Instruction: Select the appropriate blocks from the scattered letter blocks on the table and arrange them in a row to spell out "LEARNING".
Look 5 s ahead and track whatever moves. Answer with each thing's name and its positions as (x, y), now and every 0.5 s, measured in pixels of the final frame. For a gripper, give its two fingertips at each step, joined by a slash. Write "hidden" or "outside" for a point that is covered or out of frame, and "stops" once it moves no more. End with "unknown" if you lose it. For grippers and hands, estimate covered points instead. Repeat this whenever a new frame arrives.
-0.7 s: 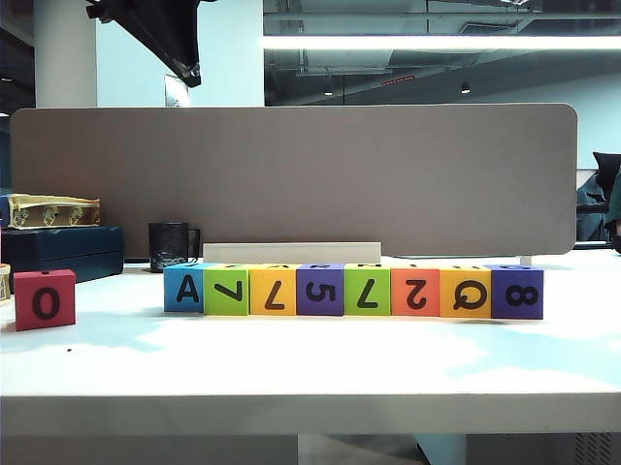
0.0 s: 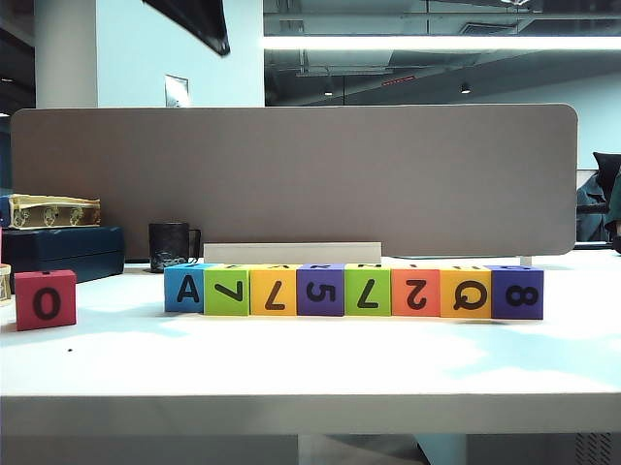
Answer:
robot's left gripper: (225, 48)/(225, 48) outside outside outside outside outside outside stops
robot's right gripper: (516, 4)/(516, 4) (515, 5)/(515, 5) (515, 5)/(515, 5) (515, 5)/(515, 5) (515, 5)/(515, 5) (515, 5)/(515, 5) (515, 5)/(515, 5) (515, 5)/(515, 5) (515, 5)/(515, 5) outside outside

